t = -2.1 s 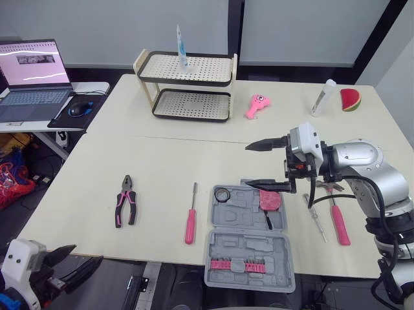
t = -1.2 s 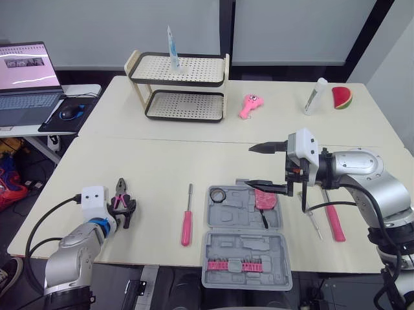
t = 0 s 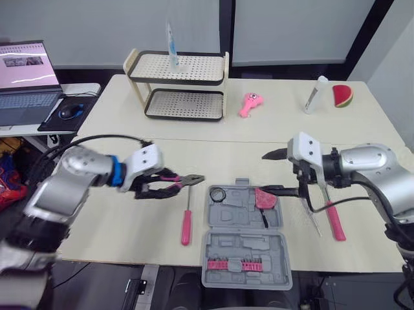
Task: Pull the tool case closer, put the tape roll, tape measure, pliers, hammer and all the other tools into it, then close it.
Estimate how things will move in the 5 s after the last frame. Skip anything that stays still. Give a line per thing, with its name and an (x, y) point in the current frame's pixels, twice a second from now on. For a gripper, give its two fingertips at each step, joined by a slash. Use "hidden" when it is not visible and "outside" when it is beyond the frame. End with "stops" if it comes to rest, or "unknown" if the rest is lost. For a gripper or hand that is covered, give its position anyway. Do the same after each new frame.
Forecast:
pink and black pliers: (176, 183) (211, 192) (218, 188) (219, 189) (221, 192) (228, 205) (232, 212) (231, 213) stops
left gripper: (177, 176)/(180, 189) (211, 184)/(213, 200) (218, 180)/(220, 197) (217, 177)/(219, 197) (217, 172)/(217, 202) (197, 184)/(193, 218) (187, 191)/(182, 225) (186, 192)/(181, 227) (187, 191)/(182, 226) (188, 188)/(183, 222) (191, 192)/(186, 226)
right gripper: (261, 158)/(258, 188) (239, 171)/(237, 201) (230, 175)/(228, 201) (226, 182)/(225, 199) (233, 190)/(233, 197) (242, 202)/(242, 208) (245, 209)/(245, 214) (243, 210)/(243, 216) (241, 202)/(240, 217) (239, 189)/(237, 216) (233, 202)/(234, 213)

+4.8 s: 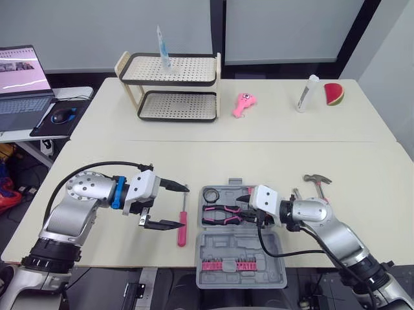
pink and black pliers: (231, 216) (231, 216) (231, 216) (231, 216) (231, 216) (231, 216) (231, 216) (231, 216) (232, 212) (234, 203) (235, 198)
grey tool case: (241, 237) (241, 237) (241, 237) (241, 237) (241, 237) (241, 237) (241, 237) (241, 237) (241, 233) (243, 223) (244, 217)
black tape roll: (212, 195) (212, 195) (212, 195) (212, 195) (212, 195) (212, 195) (212, 195) (212, 195) (213, 192) (216, 184) (217, 180)
pink tape measure: (260, 198) (260, 198) (260, 198) (260, 198) (260, 198) (260, 198) (260, 198) (260, 198) (261, 195) (262, 188) (262, 183)
left gripper: (190, 191)/(186, 225) (192, 194)/(188, 229) (178, 192)/(176, 225) (166, 190)/(166, 221) (163, 197)/(164, 219) (160, 203)/(162, 216) (176, 213)/(177, 222) (191, 223)/(193, 228) (202, 224)/(204, 227) (207, 213)/(209, 216) (209, 208)/(210, 210)
right gripper: (235, 199)/(235, 214) (230, 207)/(232, 212) (251, 196)/(252, 204) (272, 188)/(272, 199) (292, 192)/(292, 207) (312, 196)/(312, 215) (298, 209)/(298, 222) (284, 222)/(283, 228) (274, 225)/(274, 228) (273, 215)/(273, 218) (273, 210)/(273, 212)

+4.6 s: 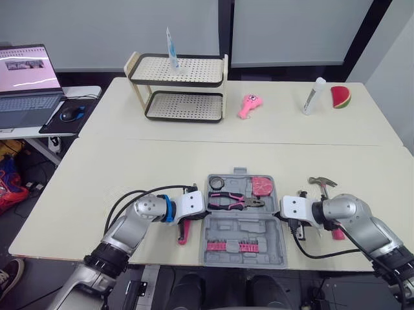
pink and black pliers: (235, 201) (235, 197) (236, 193) (236, 189) stops
grey tool case: (243, 221) (244, 216) (244, 212) (245, 207) stops
black tape roll: (217, 183) (217, 179) (218, 176) (218, 172) stops
pink tape measure: (262, 186) (262, 182) (262, 179) (262, 175) stops
left gripper: (208, 211)/(210, 214) (209, 207)/(210, 209) (210, 202)/(211, 205) (212, 198)/(212, 200) (206, 197)/(206, 200) (191, 194)/(194, 198) (139, 182)/(154, 193) (108, 173)/(130, 188) (129, 157)/(147, 175) (186, 145)/(193, 175) (231, 161)/(228, 196)
right gripper: (273, 213)/(273, 216) (273, 209)/(273, 211) (273, 205)/(273, 207) (274, 200)/(274, 203) (282, 196)/(282, 198) (301, 190)/(298, 194) (363, 177)/(345, 187) (400, 169)/(373, 182) (393, 173)/(366, 185) (369, 180)/(345, 195) (328, 193)/(306, 207)

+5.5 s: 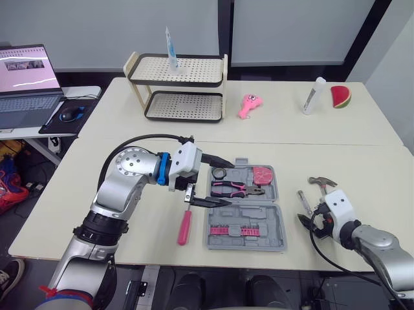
clear tester screwdriver: (309, 212) (309, 212) (300, 204) (285, 201) (257, 205) (238, 209) stops
left gripper: (235, 167)/(232, 203) (237, 166)/(234, 202) (223, 170)/(221, 206) (211, 176)/(208, 212) (200, 183)/(197, 219) (194, 189)/(190, 223) (194, 190)/(190, 225) (194, 191)/(190, 225) (195, 191)/(191, 226) (196, 191)/(191, 226) (183, 185)/(181, 218)
right gripper: (314, 207)/(297, 214) (309, 209)/(302, 212) (301, 201)/(296, 205) (284, 198)/(281, 203) (255, 202)/(254, 207) (235, 207)/(235, 211) (234, 207)/(234, 211) (232, 207)/(232, 212) (234, 207)/(234, 212) (235, 207)/(235, 212) (248, 199)/(248, 205)

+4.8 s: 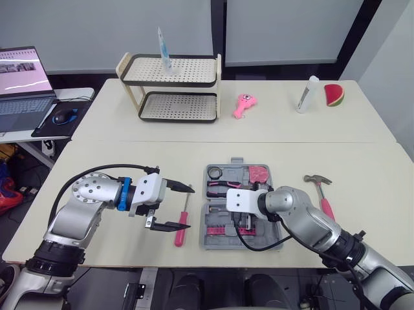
pink-handled hammer: (329, 206) (329, 206) (329, 206) (329, 206) (329, 206) (329, 206) (329, 206) (329, 206) (329, 206) (328, 209) (321, 216)
left gripper: (195, 192)/(191, 226) (164, 174)/(166, 205) (133, 175)/(143, 200) (120, 169)/(135, 190) (132, 151)/(148, 174) (212, 155)/(212, 190) (223, 158)/(222, 194) (224, 160)/(224, 197) (227, 161)/(228, 197) stops
right gripper: (235, 207)/(235, 212) (268, 187)/(268, 194) (334, 182)/(323, 198) (376, 180)/(357, 201) (382, 183)/(361, 202) (379, 192)/(356, 208) (345, 188)/(322, 196) (331, 193)/(313, 197) (328, 194)/(317, 197) (324, 196)/(318, 198) (317, 201)/(310, 204)

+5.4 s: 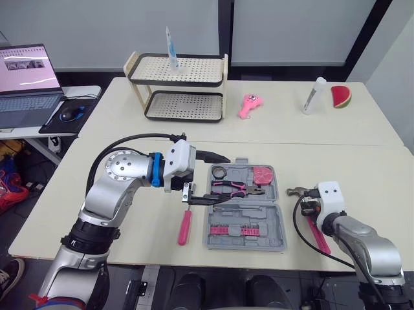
pink-handled hammer: (310, 218) (310, 218) (311, 218) (311, 218) (311, 218) (336, 210) (335, 216) (334, 216) (327, 209) (317, 201) (310, 203)
left gripper: (231, 161)/(232, 198) (233, 163)/(232, 200) (233, 164)/(232, 201) (233, 165)/(233, 202) (234, 166)/(233, 203) (236, 172)/(234, 210) (238, 177)/(235, 216) (238, 177)/(235, 216) (238, 179)/(235, 218) (241, 185)/(237, 224) (240, 182)/(238, 221)
right gripper: (307, 203)/(301, 206) (319, 197)/(302, 201) (315, 199)/(301, 202) (310, 201)/(300, 204) (306, 203)/(299, 205) (314, 208)/(315, 212) (309, 216)/(310, 220) (310, 217)/(311, 222) (307, 215)/(311, 220) (309, 210)/(316, 213) (303, 204)/(314, 207)

